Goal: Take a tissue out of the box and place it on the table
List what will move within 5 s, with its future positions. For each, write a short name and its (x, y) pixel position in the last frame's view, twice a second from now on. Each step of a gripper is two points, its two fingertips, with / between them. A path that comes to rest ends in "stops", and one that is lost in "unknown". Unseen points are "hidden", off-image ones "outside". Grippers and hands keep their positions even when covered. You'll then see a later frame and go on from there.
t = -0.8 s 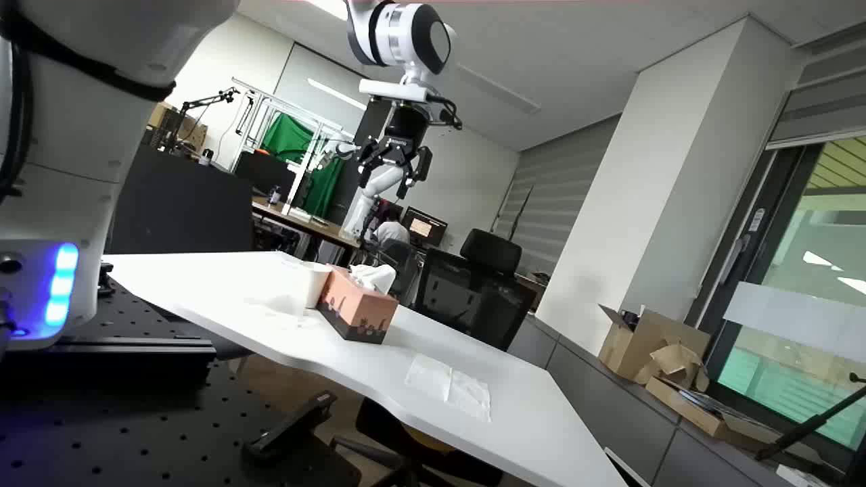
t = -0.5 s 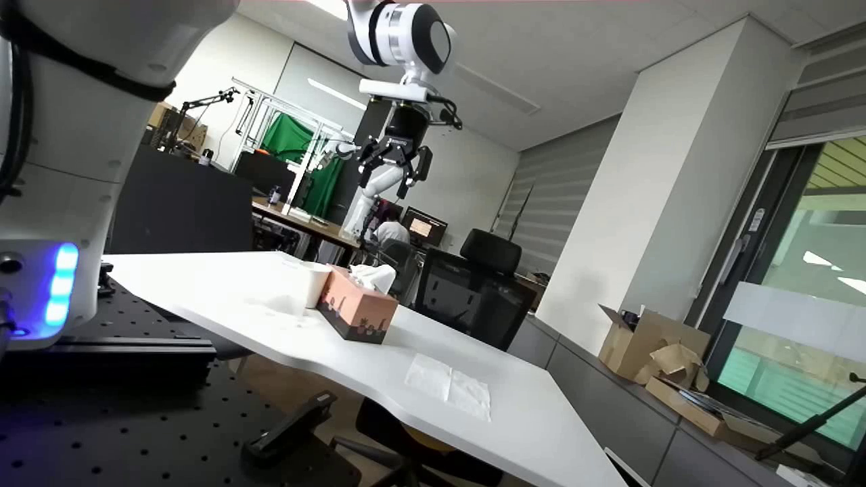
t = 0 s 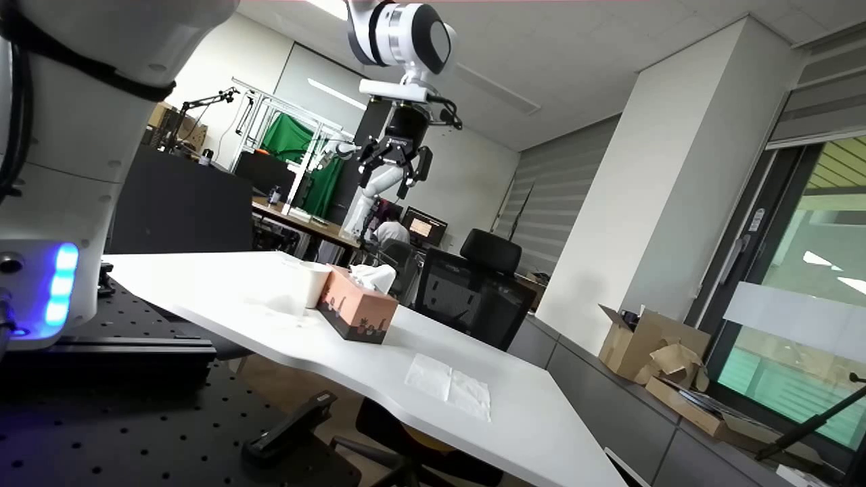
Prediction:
white tissue: (374, 279) (374, 279) (374, 279) (374, 279) (374, 279) (374, 279) (374, 279) (374, 279) (374, 275) (380, 273) (397, 272)
gripper: (400, 196)/(364, 186) (424, 218)/(390, 208) (434, 245)/(403, 233) (422, 258)/(394, 242) (423, 258)/(395, 242) (420, 267)/(393, 252) (405, 282)/(385, 261) (385, 283)/(374, 264) (385, 273)/(381, 267) (397, 262)/(396, 262) (420, 250)/(420, 250)

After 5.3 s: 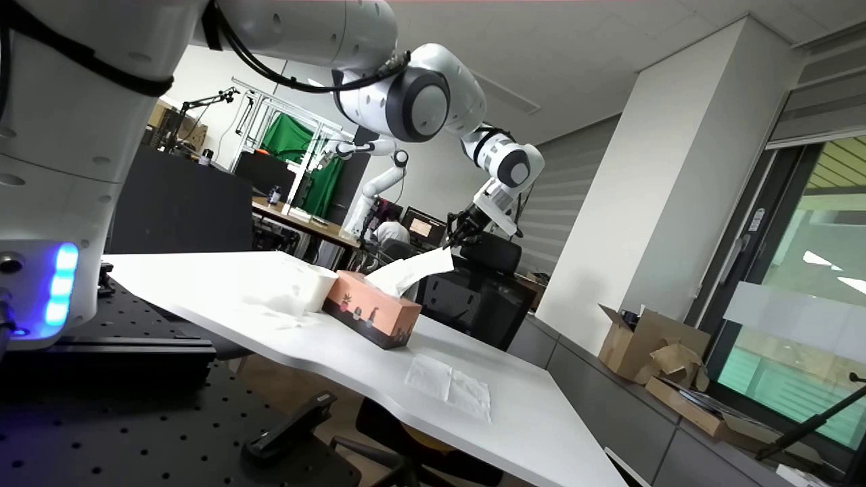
white tissue: (409, 272) (456, 294) (473, 319) (467, 340) (453, 342) (437, 336) (432, 337) (454, 355) (460, 361) stops
gripper: (444, 250)/(444, 250) (472, 262)/(472, 262) (481, 286)/(481, 286) (474, 307)/(474, 307) (456, 307)/(456, 306) (434, 279)/(433, 279) (458, 319)/(458, 319) (489, 335)/(488, 335) (502, 339)/(484, 331) (499, 332)/(470, 320) (482, 312)/(454, 299)

